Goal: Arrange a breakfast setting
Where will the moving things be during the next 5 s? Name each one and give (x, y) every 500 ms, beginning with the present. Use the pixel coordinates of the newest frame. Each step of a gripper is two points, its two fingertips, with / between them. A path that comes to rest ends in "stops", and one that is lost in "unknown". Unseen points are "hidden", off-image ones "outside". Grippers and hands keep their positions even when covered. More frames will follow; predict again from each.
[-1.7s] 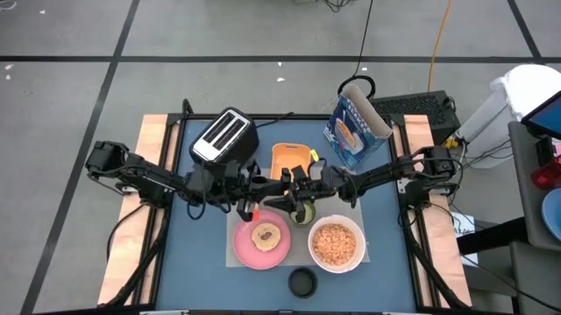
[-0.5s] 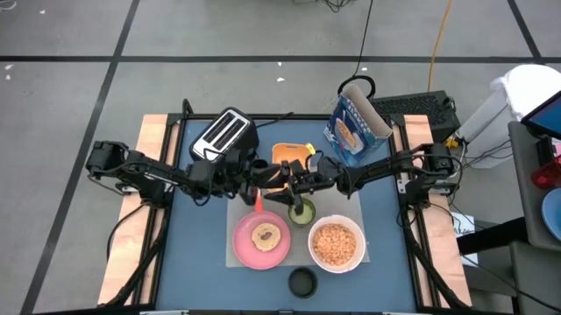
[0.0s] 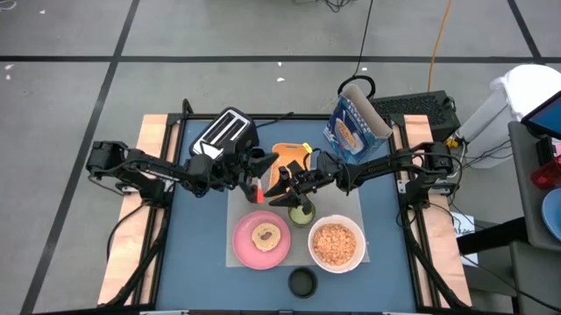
robot's left gripper: (279, 156)/(279, 156) (277, 145)/(277, 145) (277, 144)/(277, 144) (277, 144)/(277, 144) (279, 146)/(279, 147) (279, 147)/(280, 147) (280, 149)/(280, 150) (281, 153)/(281, 153) (282, 163)/(282, 163) (276, 166)/(276, 166) (276, 166)/(276, 166)
robot's right gripper: (268, 203)/(264, 195) (264, 194)/(262, 186) (263, 194)/(262, 189) (262, 192)/(262, 189) (262, 190)/(262, 188) (262, 189)/(262, 189) (263, 191)/(263, 191) (264, 191)/(264, 191) (265, 197)/(265, 197) (270, 197)/(270, 197) (270, 198)/(270, 196)

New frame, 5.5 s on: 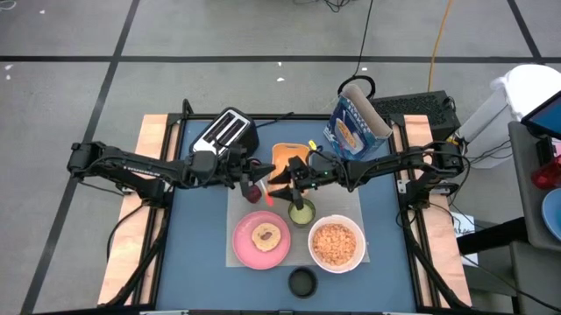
metal spoon with red handle: (261, 180) (261, 180) (261, 179) (261, 179) (265, 177) (280, 169) (294, 161) (319, 163) (342, 181) (358, 204) (366, 211)
robot's right gripper: (268, 193)/(268, 183) (266, 196)/(265, 185) (265, 195)/(265, 188) (265, 192)/(265, 191) (265, 191)/(265, 191) (269, 189)/(269, 189) (289, 174)/(289, 174) (327, 181)/(327, 181) (350, 202)/(350, 202) (372, 220)/(372, 220) (377, 227)/(377, 227)

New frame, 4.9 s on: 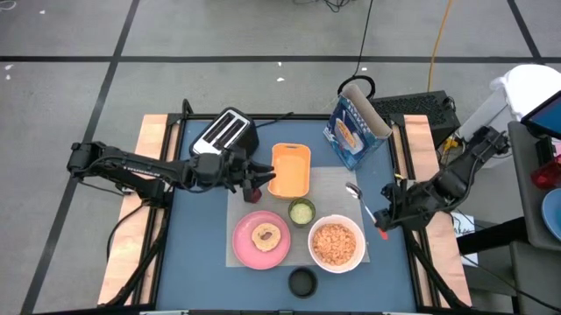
metal spoon with red handle: (366, 209) (369, 219) (372, 226) (369, 228) (368, 229) (369, 230) (370, 231) (370, 232) (370, 232) (373, 232) (376, 232)
robot's right gripper: (376, 225)/(376, 225) (385, 238)/(385, 238) (380, 242)/(380, 242) (373, 246)/(373, 246) (369, 242)/(369, 242) (372, 242)/(372, 242) (371, 246)/(371, 246) (371, 246)/(372, 245) (371, 246)/(372, 246) (373, 247)/(375, 246) (372, 246)/(377, 246)

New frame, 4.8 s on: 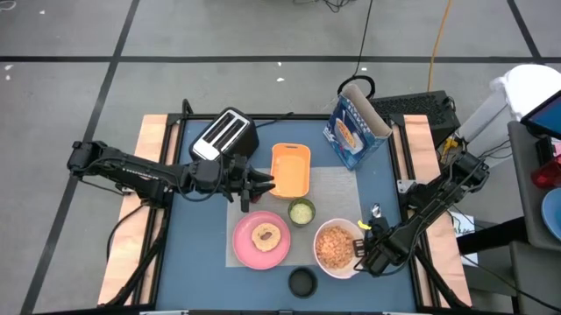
robot's left gripper: (274, 179)/(276, 186) (274, 179)/(276, 186) (274, 179)/(275, 186) (273, 174)/(274, 182) (235, 159)/(235, 170) (202, 156)/(203, 166) (208, 166)/(208, 175) (214, 168)/(215, 177) (218, 172)/(219, 181) stops
robot's right gripper: (372, 247)/(377, 246) (372, 246)/(377, 246) (381, 239)/(387, 238) (373, 228)/(378, 226) (364, 217)/(365, 212) (361, 223)/(361, 217) (361, 224)/(361, 217) (360, 219)/(360, 213) (358, 209)/(358, 207) (368, 195)/(368, 195) (371, 191)/(371, 191)

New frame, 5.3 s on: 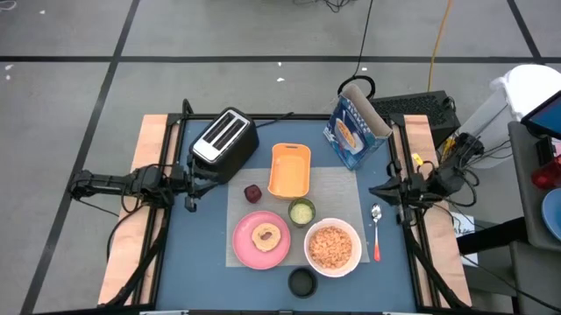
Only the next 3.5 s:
robot's right gripper: (370, 192)/(370, 192) (362, 193)/(362, 193) (356, 189)/(356, 189) (350, 184)/(350, 184) (348, 191)/(348, 191) stops

